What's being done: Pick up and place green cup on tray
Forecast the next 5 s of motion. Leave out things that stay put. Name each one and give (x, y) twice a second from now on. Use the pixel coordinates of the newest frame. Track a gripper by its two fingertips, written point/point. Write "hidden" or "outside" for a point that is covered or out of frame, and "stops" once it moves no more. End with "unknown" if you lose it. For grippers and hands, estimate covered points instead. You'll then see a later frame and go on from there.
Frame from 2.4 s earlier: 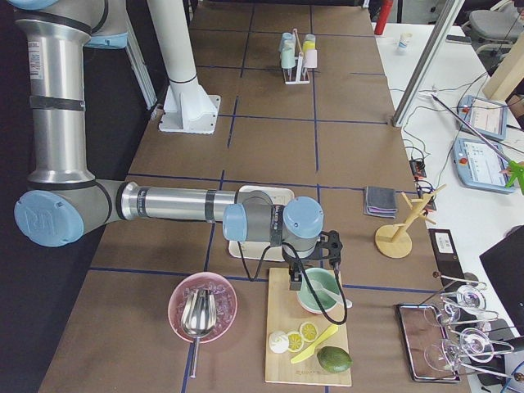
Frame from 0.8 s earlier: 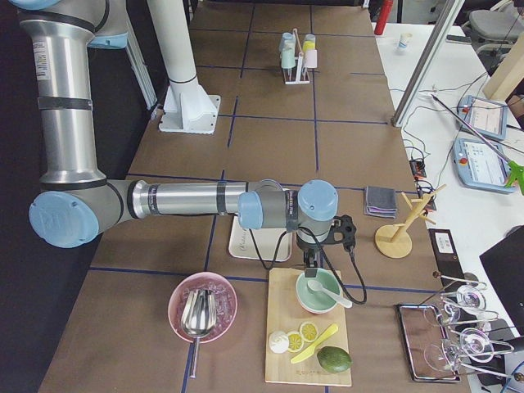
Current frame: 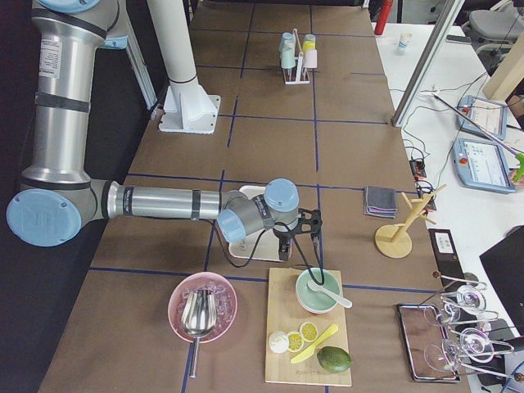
cream rectangular tray: (262, 223) (262, 223) (262, 223) (262, 223) (262, 223) (263, 222) (264, 221) (266, 217) (272, 200) (285, 169) (290, 146)
robot's right gripper: (288, 231)/(286, 256) (269, 237)/(266, 261) (259, 242)/(256, 265) (256, 246)/(252, 269) (255, 249)/(251, 269) (254, 255)/(251, 268) (254, 257)/(253, 261) (256, 254)/(256, 255) (261, 237)/(261, 238) (273, 205)/(273, 206) (285, 170)/(285, 171)

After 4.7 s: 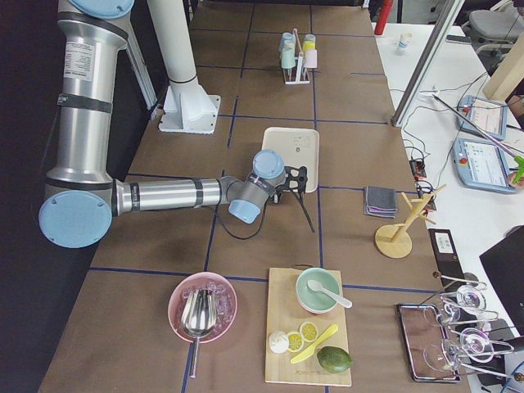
cream rectangular tray: (289, 159) (290, 140) (291, 121) (289, 116) (285, 116) stops
robot's left gripper: outside outside outside outside outside outside outside outside/(309, 2) outside/(300, 10) (309, 12)/(295, 17) (296, 38)/(285, 37)
robot's right gripper: (279, 192)/(279, 193) (285, 161)/(285, 162) (283, 142)/(283, 143) (276, 133)/(276, 134) (275, 131)/(275, 134) (281, 119)/(279, 135) (296, 122)/(293, 139) (307, 141)/(309, 157) (309, 159)/(312, 177) (308, 166)/(310, 186) (302, 181)/(305, 203)

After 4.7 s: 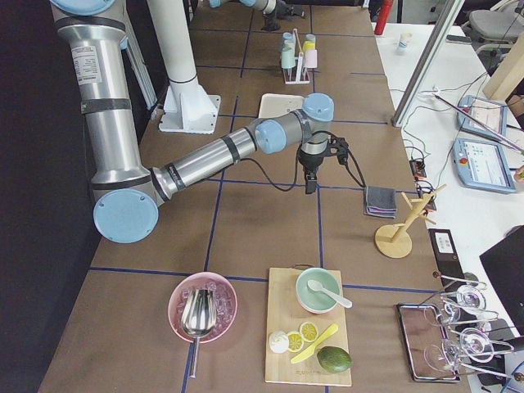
robot's left gripper: (304, 22)/(291, 25) (292, 45)/(282, 42) (287, 57)/(279, 51) (286, 63)/(279, 55) (287, 67)/(279, 60) (290, 66)/(282, 60) (291, 65)/(284, 59) (291, 65)/(284, 59) (291, 64)/(285, 59) (292, 63)/(286, 58) (293, 59)/(288, 53)
robot's right gripper: (306, 172)/(308, 193) (302, 184)/(304, 207) (302, 189)/(304, 212) (303, 210)/(308, 235) (304, 219)/(310, 244) stops

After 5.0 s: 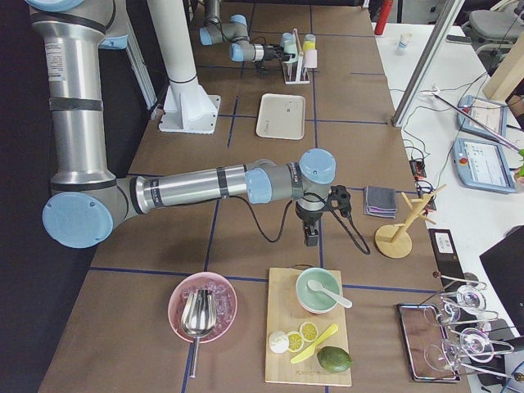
light green cup: (290, 53) (290, 46) (291, 38) (290, 27) (287, 26) (282, 32) (282, 44) (286, 60) (290, 76) (292, 87) (293, 94)
robot's left gripper: (293, 59)/(288, 54) (295, 53)/(289, 48) (294, 47)/(288, 42) (294, 37)/(288, 33) (293, 26)/(286, 27) (287, 30)/(278, 40) (286, 38)/(277, 50) (292, 59)/(284, 70) (294, 78)/(287, 86) (295, 91)/(288, 98) (296, 99)/(288, 106)

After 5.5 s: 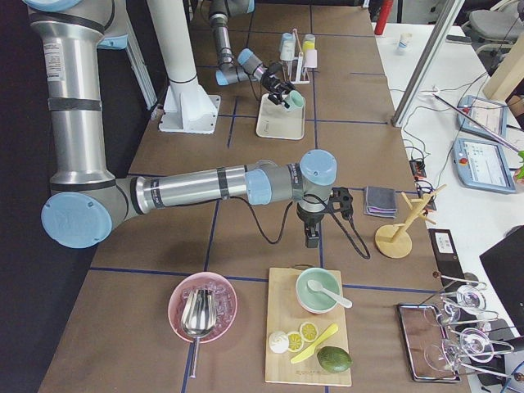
light green cup: (294, 101) (294, 102) (293, 104) (295, 107) (296, 110) stops
robot's left gripper: (296, 103)/(288, 110) (296, 104)/(288, 110) (294, 106)/(287, 113) (294, 105)/(286, 113) (295, 103)/(284, 113) (295, 100)/(283, 109) (300, 83)/(287, 91) (317, 60)/(304, 67) (334, 27)/(325, 31) (321, 1)/(316, 3) (301, 5)/(298, 10)

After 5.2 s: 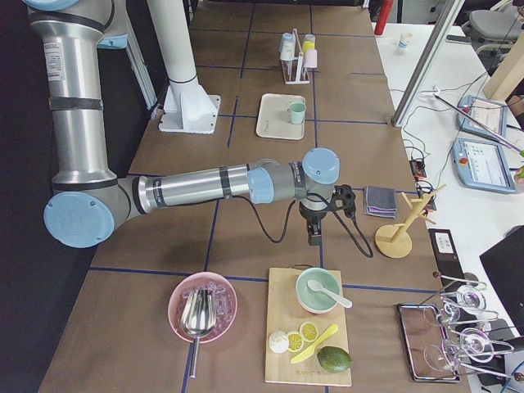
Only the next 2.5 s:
robot's right gripper: (308, 215)/(312, 241) (307, 220)/(309, 247) (303, 228)/(304, 256) (295, 240)/(294, 269) (292, 250)/(290, 280) (292, 252)/(289, 282)

